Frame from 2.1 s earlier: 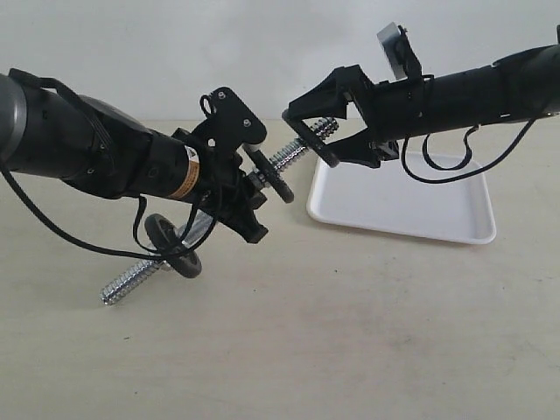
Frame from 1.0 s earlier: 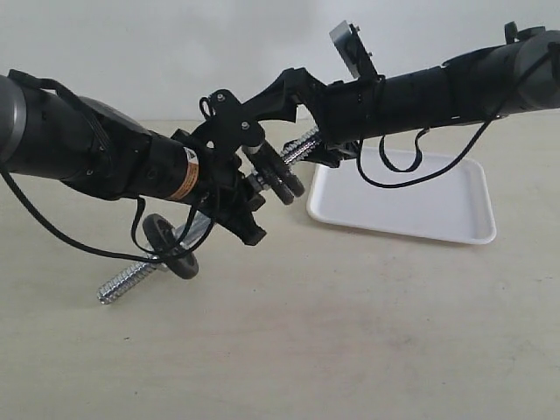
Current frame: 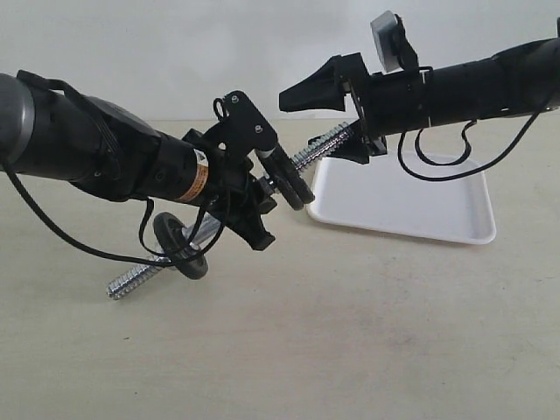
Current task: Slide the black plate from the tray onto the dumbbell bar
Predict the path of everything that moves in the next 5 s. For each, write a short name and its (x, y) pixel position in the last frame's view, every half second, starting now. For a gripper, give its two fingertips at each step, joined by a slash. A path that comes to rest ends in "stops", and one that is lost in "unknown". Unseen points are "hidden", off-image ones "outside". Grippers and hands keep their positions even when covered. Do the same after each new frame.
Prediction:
black weight plate: (294, 173) (275, 177) (258, 178) (253, 186) (264, 177) (276, 168) (282, 156) (286, 148) (284, 144) stops
chrome dumbbell bar with plates: (228, 211) (212, 214) (194, 218) (190, 223) (207, 215) (224, 207) (236, 195) (245, 188) (250, 187) (256, 182) (256, 182)
left gripper: (269, 242)/(273, 204) (255, 242)/(253, 204) (241, 240)/(237, 205) (241, 244)/(234, 211) (258, 230)/(248, 200) (276, 215)/(263, 189) (289, 198)/(277, 176) (297, 184)/(286, 166) (301, 172)/(289, 157) (306, 162)/(293, 151) (306, 162)/(293, 151)
right gripper: (280, 102)/(310, 144) (314, 87)/(339, 132) (323, 85)/(346, 125) (323, 95)/(349, 129) (325, 85)/(352, 114) (327, 75)/(354, 98) stops

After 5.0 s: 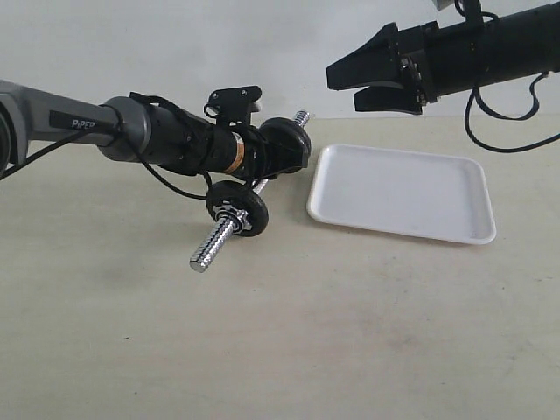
black weight plate: (286, 143) (291, 146) (294, 148) stops
left gripper: (306, 162)/(293, 151) (307, 164)/(294, 153) (307, 165)/(295, 154) (307, 166)/(295, 154) (308, 167)/(296, 155) (310, 162)/(296, 145) (311, 158)/(296, 141) (301, 109)/(282, 90) (294, 52)/(276, 31) outside outside
right gripper: (327, 78)/(354, 102) (327, 78)/(354, 102) (327, 78)/(354, 102) (327, 78)/(354, 102) (327, 78)/(354, 102) (327, 78)/(354, 102) (327, 78)/(354, 102) (327, 78)/(354, 102) (330, 58)/(358, 77) outside outside

